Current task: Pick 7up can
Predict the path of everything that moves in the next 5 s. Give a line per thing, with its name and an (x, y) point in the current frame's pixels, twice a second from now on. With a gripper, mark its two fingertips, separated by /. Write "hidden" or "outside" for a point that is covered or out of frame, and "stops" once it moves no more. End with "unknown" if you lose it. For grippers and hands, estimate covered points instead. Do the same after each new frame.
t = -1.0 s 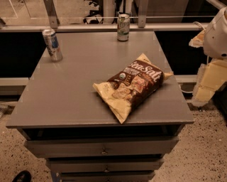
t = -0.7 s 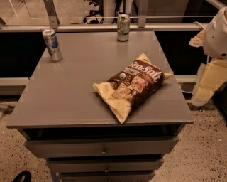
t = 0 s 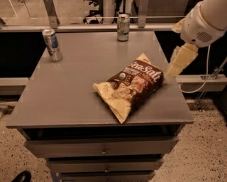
7up can: (123, 27) (123, 27) (123, 27) (123, 27) (123, 27) (123, 27) (123, 27) (123, 27) (123, 27) (124, 26) (127, 23)
robot gripper: (168, 78)/(168, 70) (140, 59)/(141, 54) (130, 53)/(133, 47) (127, 49)/(129, 44) (121, 46)/(124, 41) (114, 42)/(118, 38) (111, 40)/(115, 36) (110, 38)/(114, 35) (111, 34)/(115, 31) (116, 29)/(120, 25) (119, 25)/(123, 21)

